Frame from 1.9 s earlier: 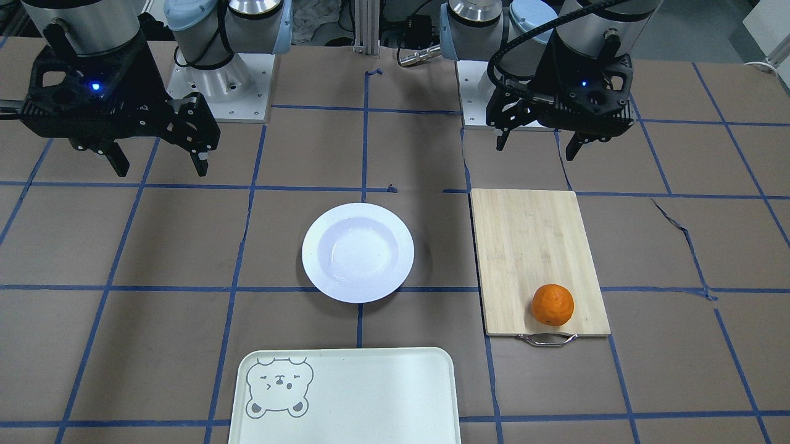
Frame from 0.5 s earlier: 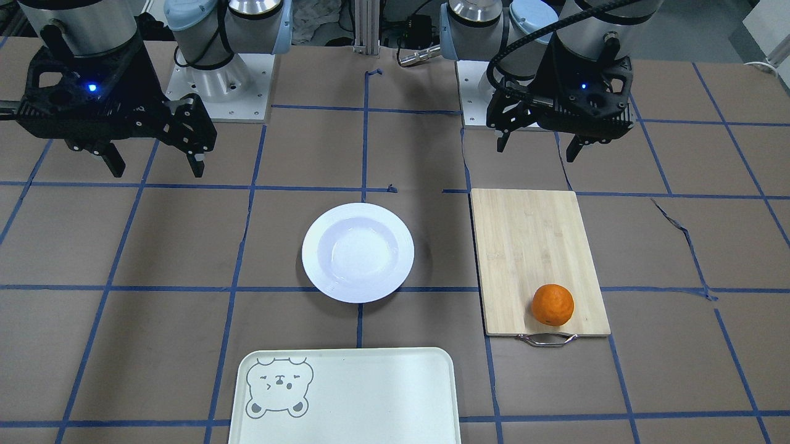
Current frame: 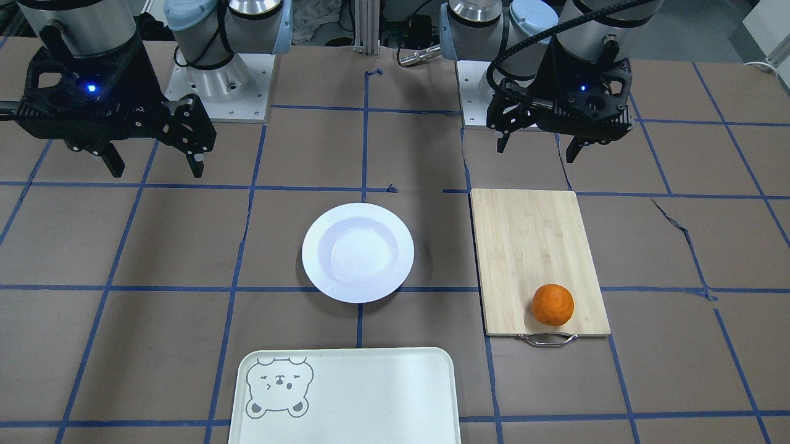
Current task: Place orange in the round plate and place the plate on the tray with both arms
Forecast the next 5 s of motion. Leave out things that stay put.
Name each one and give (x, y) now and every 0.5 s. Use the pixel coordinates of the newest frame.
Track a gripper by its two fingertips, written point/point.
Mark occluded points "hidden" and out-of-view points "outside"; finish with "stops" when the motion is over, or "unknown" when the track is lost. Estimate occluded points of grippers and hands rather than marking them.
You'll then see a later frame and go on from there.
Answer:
orange: (553, 305) (553, 305) (553, 305) (553, 305) (553, 305) (553, 305) (553, 305) (552, 308) (488, 289) (417, 267) (373, 254)
robot's left gripper: (564, 158)/(502, 149) (564, 159)/(502, 150) (566, 160)/(504, 152) (566, 188)/(505, 179) (558, 251)/(503, 243) (567, 302)/(518, 293) (580, 308)/(534, 297) (568, 308)/(533, 299) (532, 294)/(494, 288) (442, 262)/(405, 266) (381, 238)/(348, 249)

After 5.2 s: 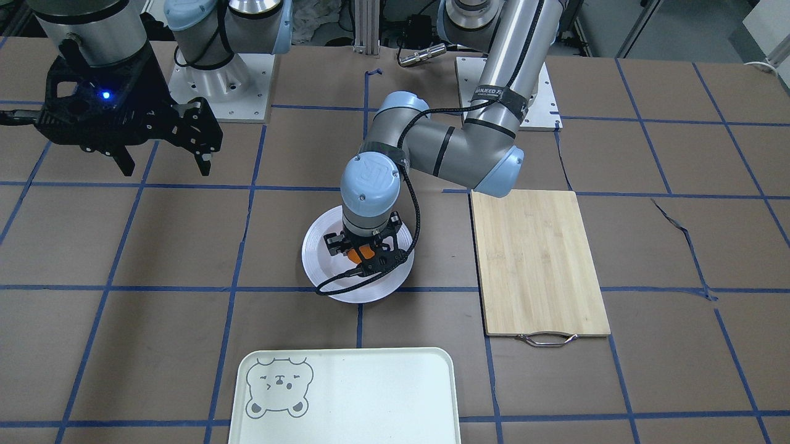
orange: (360, 250) (355, 250) (352, 250) (352, 250) (352, 250) (355, 249) (357, 249) (356, 250) (356, 250) (363, 262) (372, 276)
round white plate: (358, 253) (358, 253) (358, 253) (358, 253) (358, 253) (358, 253) (359, 253) (360, 253) (361, 253) (360, 260) (357, 270)
robot's left gripper: (378, 239)/(347, 251) (388, 249)/(345, 261) (432, 224)/(379, 229) (466, 168)/(405, 159) (497, 166)/(438, 156) (524, 174)/(465, 164) (532, 164)/(472, 154) (544, 169)/(482, 161) (545, 173)/(484, 166) stops
robot's right gripper: (207, 173)/(138, 173) (207, 174)/(139, 174) (226, 196)/(165, 200) (268, 241)/(220, 244) (307, 244)/(269, 246) (332, 246)/(296, 249) (338, 248)/(302, 251) (339, 249)/(307, 251) (335, 250)/(319, 251) (332, 251)/(324, 251) (328, 261)/(325, 260)

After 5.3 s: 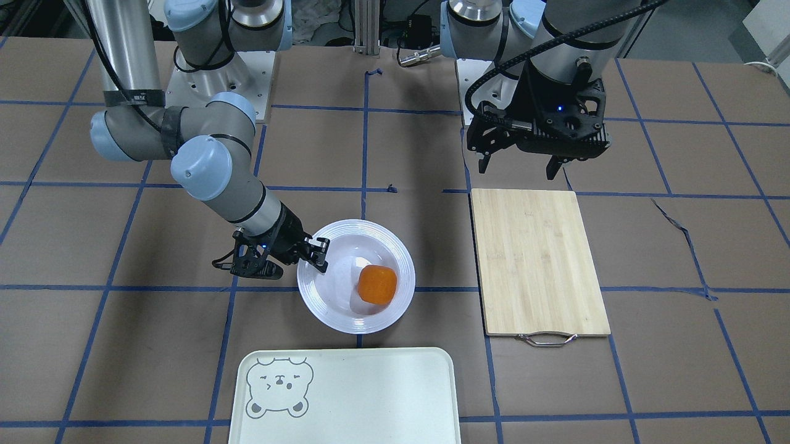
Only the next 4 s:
orange: (378, 285) (376, 349) (374, 408) (359, 420) (344, 432) (337, 435) stops
round white plate: (355, 276) (351, 337) (347, 394) (343, 405) (340, 416) stops
robot's right gripper: (326, 268)/(324, 267) (317, 308)/(315, 308) (313, 393)/(310, 392) (310, 410)/(307, 410) (292, 421)/(273, 415) (245, 397)/(195, 389) (214, 284)/(154, 277) (201, 179)/(131, 182) (205, 171)/(136, 175)

